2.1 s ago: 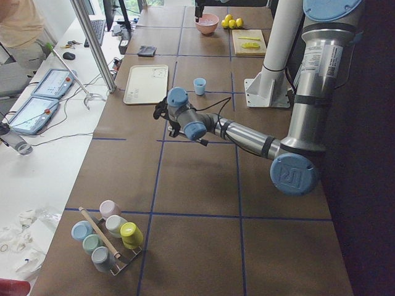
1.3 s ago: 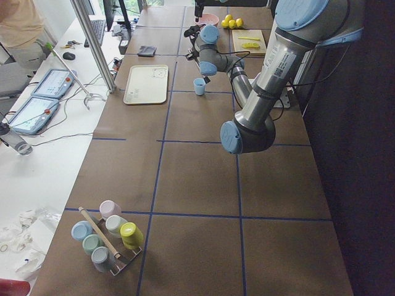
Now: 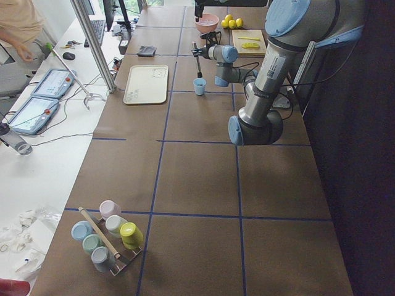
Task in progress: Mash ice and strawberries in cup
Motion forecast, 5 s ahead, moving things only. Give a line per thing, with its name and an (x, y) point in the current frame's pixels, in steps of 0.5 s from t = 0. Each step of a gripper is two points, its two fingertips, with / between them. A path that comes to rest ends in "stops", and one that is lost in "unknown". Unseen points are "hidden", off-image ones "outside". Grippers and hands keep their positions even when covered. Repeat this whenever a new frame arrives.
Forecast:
metal muddler with black tip: (197, 60) (197, 64) (199, 67) (201, 68) (199, 71) (194, 74) (189, 80) (189, 112) (188, 144) (188, 167) (189, 182)
robot's left gripper: (192, 51)/(196, 50) (192, 54)/(195, 53) (194, 60)/(197, 59) (196, 64)/(200, 63) (197, 51)/(201, 50) (191, 49)/(195, 49) (182, 72)/(185, 71) (177, 109)/(179, 107) (174, 142)/(175, 139) (177, 175)/(177, 170) (178, 188)/(178, 183)

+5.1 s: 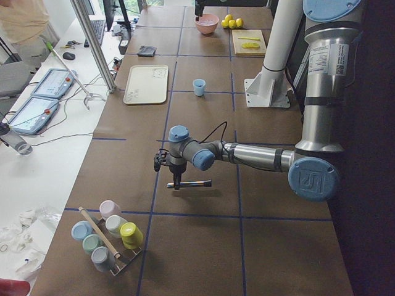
robot's left gripper: (177, 189)/(178, 185) (177, 190)/(177, 185) (177, 190)/(178, 185) (176, 192)/(179, 179) (169, 192)/(174, 176) (162, 205)/(168, 185) (169, 205)/(172, 183) (175, 203)/(178, 181) (181, 205)/(185, 184) stops
robot's right gripper: (200, 24)/(203, 20) (200, 24)/(203, 20) (200, 24)/(203, 20) (200, 24)/(203, 20) (198, 17)/(201, 13) (202, 8)/(203, 2) (208, 9)/(208, 3) stops

